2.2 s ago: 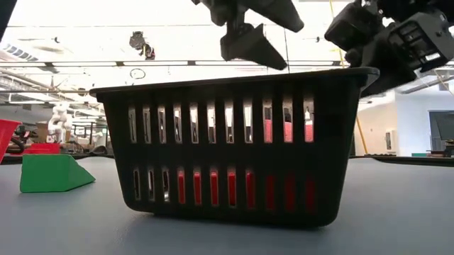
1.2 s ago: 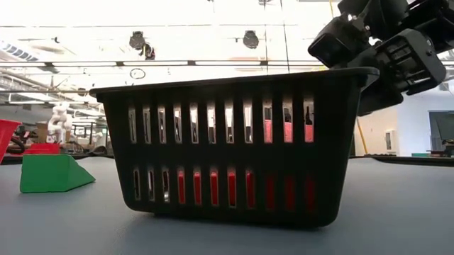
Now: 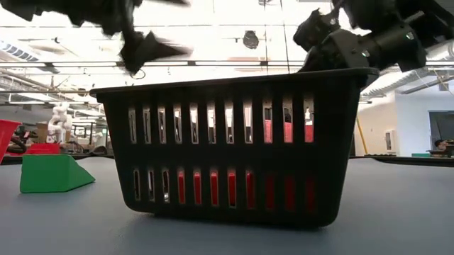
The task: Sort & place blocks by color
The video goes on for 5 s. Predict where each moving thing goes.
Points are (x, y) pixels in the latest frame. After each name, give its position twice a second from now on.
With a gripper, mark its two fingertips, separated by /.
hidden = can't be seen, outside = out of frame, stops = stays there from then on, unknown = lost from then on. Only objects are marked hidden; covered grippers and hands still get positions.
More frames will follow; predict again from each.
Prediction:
black slotted basket: (234, 147) (234, 147) (234, 147) (234, 147) (221, 147) (217, 146) (217, 146) (216, 146) (222, 146) (230, 146) (240, 144)
green wedge block: (54, 174) (54, 174) (54, 174) (54, 174) (54, 174) (54, 174) (54, 174) (54, 174) (49, 175) (43, 175) (40, 175)
red rectangular block: (288, 147) (288, 147) (288, 147) (288, 147) (278, 148) hidden hidden hidden hidden hidden hidden
robot's left gripper: (193, 53)/(195, 6) (133, 103)/(144, 72) (117, 105)/(137, 69) (116, 142)/(136, 113) (128, 150)/(146, 122) (126, 150)/(145, 121) (133, 146)/(156, 113) (126, 112)/(136, 73) (84, 160)/(82, 125) (114, 166)/(124, 129) (119, 163)/(131, 121)
robot's right gripper: (269, 98)/(266, 107) (237, 72)/(238, 77) (272, 109)/(262, 112) (336, 109)/(301, 116) (328, 113)/(295, 115) (299, 110)/(273, 111) (283, 117)/(265, 116) (301, 66)/(274, 75) (323, 106)/(289, 105) (310, 109)/(282, 108) (299, 113)/(277, 111)

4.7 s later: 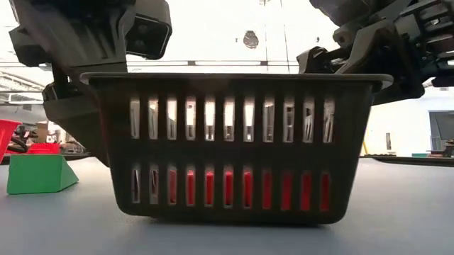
black slotted basket: (237, 145) (243, 144) (246, 143) (247, 145) stops
robot's left gripper: (116, 164)/(127, 124) (116, 165)/(125, 127) (127, 164)/(141, 130) (126, 166)/(139, 136) (138, 165)/(156, 145) (144, 165)/(163, 149) (135, 127)/(143, 107) (174, 16)/outside (176, 19)/outside (177, 20)/outside (204, 2)/outside
robot's right gripper: (305, 110)/(280, 109) (304, 112)/(279, 110) (307, 112)/(281, 110) (312, 61)/(287, 67) (302, 80)/(285, 80) (306, 98)/(289, 93) (303, 88)/(275, 89) (308, 139)/(269, 136) (300, 150)/(259, 145) (310, 165)/(292, 162) (267, 76)/(263, 73)

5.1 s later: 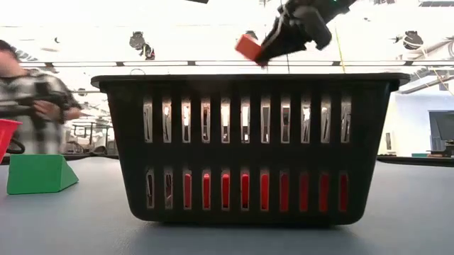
red rectangular block: (253, 50) (253, 35) (253, 20) (248, 14) (238, 15) (229, 15) (142, 7) (45, 1) hidden hidden hidden
robot's left gripper: (210, 1)/outside (244, 5)/outside (247, 0)/outside (251, 6)/outside outside (254, 1)/outside outside outside outside outside (94, 90)/(48, 81)
robot's right gripper: (260, 62)/(258, 59) (257, 34)/(256, 35) (257, 29)/(255, 31) (256, 21)/(254, 24) (257, 23)/(254, 26) (257, 21)/(253, 28) (258, 43)/(259, 46) (260, 51)/(261, 53) (260, 51)/(261, 54) (260, 52)/(261, 54) (262, 57)/(263, 57)

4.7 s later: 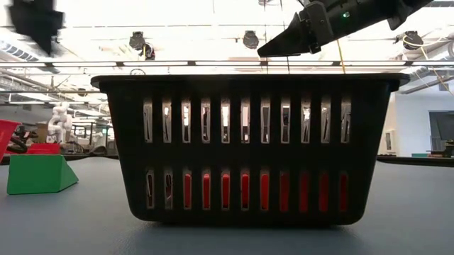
green wedge block: (40, 175) (40, 175) (40, 175) (40, 175) (40, 175) (51, 166) (150, 75) (221, 12) (218, 20) (216, 18) (218, 22)
robot's left gripper: (52, 58)/(52, 17) (114, 86)/(58, 83) (90, 125)/(10, 129) (82, 155)/outside (80, 177)/outside (69, 178)/(25, 185) (207, 41)/(190, 39) (230, 24)/(230, 11) (227, 31)/(229, 12) (227, 28)/(229, 8) (232, 32)/(233, 11)
robot's right gripper: (260, 52)/(261, 54) (263, 60)/(264, 59) (263, 60)/(265, 59) (263, 61)/(265, 59) (263, 61)/(265, 59) (263, 61)/(265, 59) (263, 60)/(265, 58) (285, 7)/(274, 10) outside (241, 11)/(233, 0) (230, 27)/(224, 16)

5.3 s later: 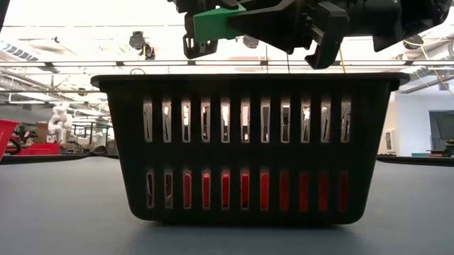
black slotted basket: (249, 147) (249, 147) (249, 147) (249, 147) (249, 147) (249, 147) (249, 147) (249, 147) (255, 147) (259, 147) (261, 147)
green wedge block: (219, 23) (223, 21) (256, 26) (287, 18) (294, 16) stops
robot's left gripper: (232, 33)/(233, 12) (220, 42)/(221, 6) (176, 51)/(182, 19) (112, 46)/(103, 21) outside outside outside (5, 163)/outside (96, 134)/(70, 111) (98, 135)/(71, 113) (158, 84)/(155, 78)
robot's right gripper: (229, 23)/(225, 16) (230, 22)/(226, 17) (261, 29)/(258, 23) (295, 18)/(293, 14) (299, 15)/(297, 12) (299, 15)/(297, 12) (299, 15)/(297, 12) (299, 16)/(297, 13) (299, 17)/(297, 14) (299, 17)/(297, 14) (305, 18)/(303, 18)

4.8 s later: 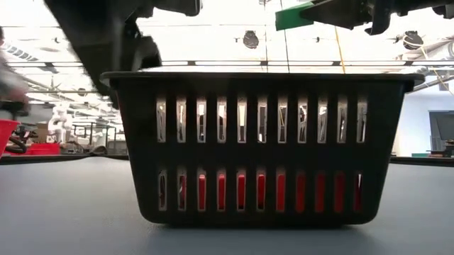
robot's left gripper: (120, 112)/(108, 100) (214, 67)/(217, 65) (263, 70)/(267, 66) (276, 44)/(279, 40) (273, 41)/(276, 37) (272, 47)/(275, 43) (273, 46)/(275, 42) (280, 25)/(282, 18) (280, 26)/(282, 20) (277, 34)/(279, 27) (279, 29)/(281, 22)
robot's right gripper: (300, 15)/(298, 13) (325, 58)/(320, 58) (436, 10)/(411, 29) outside outside outside outside outside (360, 47)/(345, 65) (310, 44)/(304, 52) (297, 45)/(297, 46)

